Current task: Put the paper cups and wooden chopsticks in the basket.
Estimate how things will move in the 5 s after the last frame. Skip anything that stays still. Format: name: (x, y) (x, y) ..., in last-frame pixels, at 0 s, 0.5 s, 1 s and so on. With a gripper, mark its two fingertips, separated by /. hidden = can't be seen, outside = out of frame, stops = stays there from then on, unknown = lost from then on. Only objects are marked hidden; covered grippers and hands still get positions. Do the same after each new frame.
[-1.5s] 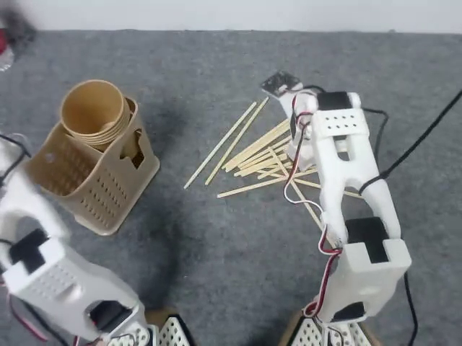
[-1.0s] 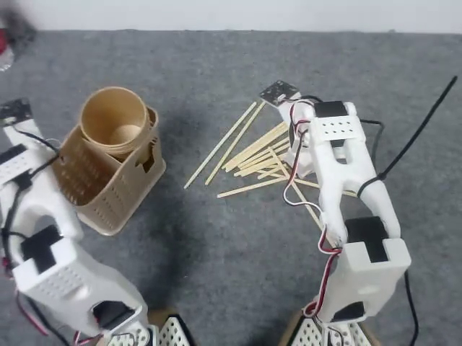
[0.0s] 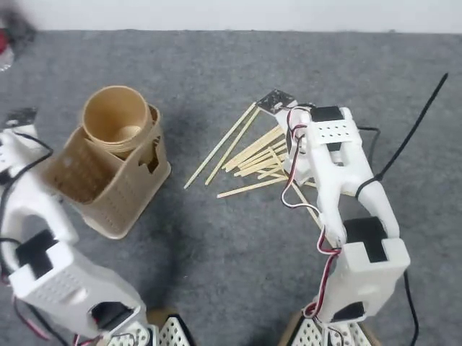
beige plastic basket: (111, 173) (110, 173) (109, 173) (109, 173) (109, 173) (109, 173) (109, 173) (112, 165) (120, 162) (129, 155) (135, 153)
stack of brown paper cups: (118, 124) (116, 124) (113, 123) (111, 123) (111, 123) (111, 123) (111, 123) (100, 112) (108, 108) (106, 105) (109, 101)
wooden chopstick: (302, 197) (302, 197) (302, 197) (301, 196) (300, 194) (298, 191) (296, 192) (295, 192) (295, 192) (295, 192) (295, 175)
left gripper: (56, 176)/(48, 167) (40, 179)/(32, 171) (24, 182)/(15, 174) (23, 173)/(12, 165) (46, 147)/(28, 139) (68, 121)/(44, 113) (87, 121)/(62, 117) (92, 114)/(72, 110) (101, 111)/(84, 108) (102, 110)/(84, 109) (72, 131)/(57, 128)
right gripper: (296, 182)/(313, 167) (290, 183)/(308, 169) (285, 185)/(303, 171) (282, 184)/(298, 171) (282, 178)/(295, 168) (283, 173)/(291, 166) (282, 174)/(288, 169) (282, 174)/(287, 170) (282, 174)/(287, 170) (282, 174)/(287, 170) (281, 157)/(287, 152)

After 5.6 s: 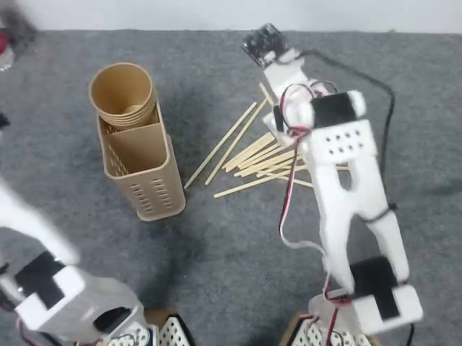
wooden chopstick: (296, 140) (198, 99) (142, 87) (147, 120) (160, 144) stops
wooden chopstick: (274, 177) (274, 177) (274, 177) (274, 177) (274, 177) (274, 177) (274, 177) (285, 169) (312, 158) (321, 153) (324, 149)
wooden chopstick: (295, 154) (295, 154) (295, 154) (295, 154) (295, 154) (295, 154) (295, 154) (292, 155) (284, 167) (281, 170) (280, 171)
wooden chopstick: (308, 154) (308, 154) (308, 154) (308, 154) (308, 154) (308, 154) (308, 154) (310, 154) (305, 165) (303, 169) (303, 169)
wooden chopstick: (316, 186) (316, 186) (316, 186) (316, 186) (316, 186) (316, 186) (316, 186) (317, 173) (317, 175) stops
left gripper: (18, 173)/(9, 164) (52, 173)/(46, 166) (76, 171)/(71, 164) (85, 166)/(79, 156) (108, 180)/(101, 171) (102, 181)/(96, 173) stops
right gripper: (280, 121)/(287, 117) (182, 76)/(192, 70) (126, 63)/(136, 56) (132, 98)/(142, 93) (148, 128)/(181, 93) (243, 102)/(274, 85) (274, 167)/(288, 139) (286, 177)/(295, 152) (292, 170)/(297, 157) (295, 158)/(299, 149) (296, 145)/(300, 137)

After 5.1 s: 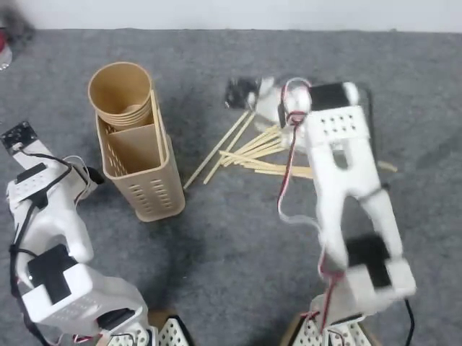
wooden chopstick: (325, 148) (240, 110) (162, 82) (133, 100) (141, 120) (150, 139) (153, 147) stops
wooden chopstick: (279, 171) (279, 171) (279, 171) (279, 171) (279, 171) (279, 171) (281, 169) (284, 167) (288, 165) (295, 159) (303, 152)
wooden chopstick: (303, 169) (303, 169) (303, 169) (303, 169) (303, 169) (303, 169) (302, 171) (300, 174) (301, 176) (303, 178) (305, 181)
wooden chopstick: (305, 172) (305, 172) (305, 172) (305, 172) (305, 172) (305, 172) (301, 173) (296, 175) (298, 176) stops
wooden chopstick: (317, 177) (317, 177) (317, 177) (317, 177) (317, 177) (317, 177) (316, 179) (314, 184) stops
right gripper: (296, 143)/(300, 134) (221, 92)/(229, 84) (142, 53)/(152, 48) (132, 83)/(143, 75) (195, 120)/(207, 104) (258, 157)/(272, 134) (283, 172)/(296, 148) (284, 172)/(295, 152) (286, 172)/(297, 151) (293, 166)/(303, 150) (302, 158)/(309, 149)

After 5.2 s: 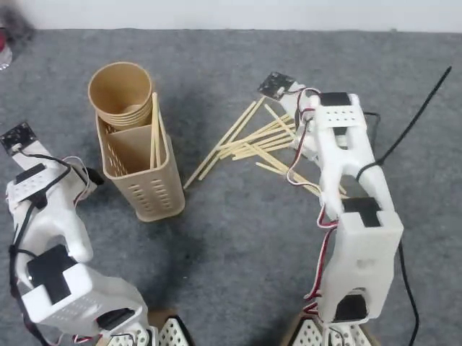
wooden chopstick: (306, 149) (304, 134) (295, 110) (204, 91) (116, 108) (120, 141) (130, 156) stops
wooden chopstick: (306, 182) (306, 182) (306, 182) (306, 182) (306, 182) (306, 182) (306, 182) (306, 182) (305, 180) (306, 156) (217, 129)
right gripper: (306, 155)/(312, 149) (306, 141)/(312, 136) (299, 119)/(305, 113) (202, 100)/(211, 94) (115, 115)/(124, 108) (108, 131)/(131, 99) (202, 130)/(230, 101) (277, 157)/(298, 139) (290, 175)/(301, 164) (290, 146)/(297, 140) (199, 116)/(206, 109)

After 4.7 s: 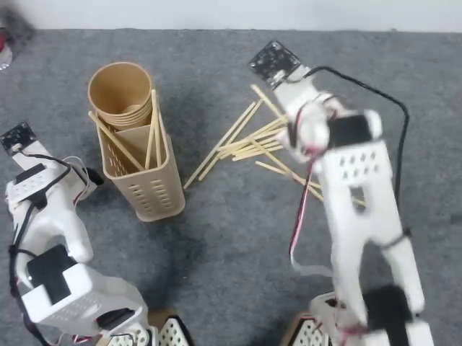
wooden chopstick: (307, 141) (157, 121) (72, 141) (131, 156) stops
wooden chopstick: (297, 177) (297, 177) (297, 177) (297, 177) (297, 177) (297, 177) (291, 182) (310, 143) (165, 123) (85, 108) (117, 141)
right gripper: (289, 128)/(296, 123) (138, 107)/(147, 99) (48, 133)/(56, 123) (92, 110)/(124, 68) (273, 133)/(299, 112) (282, 184)/(302, 167) (280, 179)/(287, 172) (286, 127)/(293, 120) (147, 118)/(154, 108) (71, 107)/(77, 98) (130, 55)/(154, 31)

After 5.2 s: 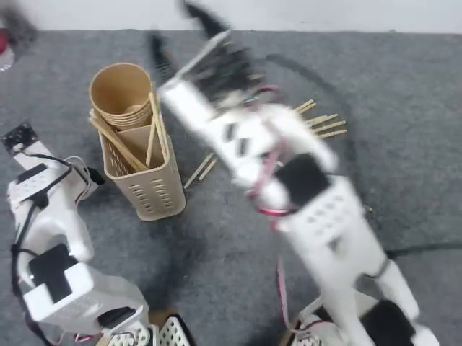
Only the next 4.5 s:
wooden chopstick: (315, 182) (315, 182) (314, 182) (313, 180) (297, 163) (231, 128) (114, 106) (127, 100) (152, 154) (152, 154)
right gripper: (154, 34)/(185, 4) (286, 107)/(315, 91) (286, 177)/(304, 160) (291, 173)/(302, 161) (277, 149)/(284, 143) (209, 116)/(216, 109) (88, 90)/(96, 82) (112, 88)/(121, 81) (153, 94)/(186, 57) (260, 134)/(278, 112)

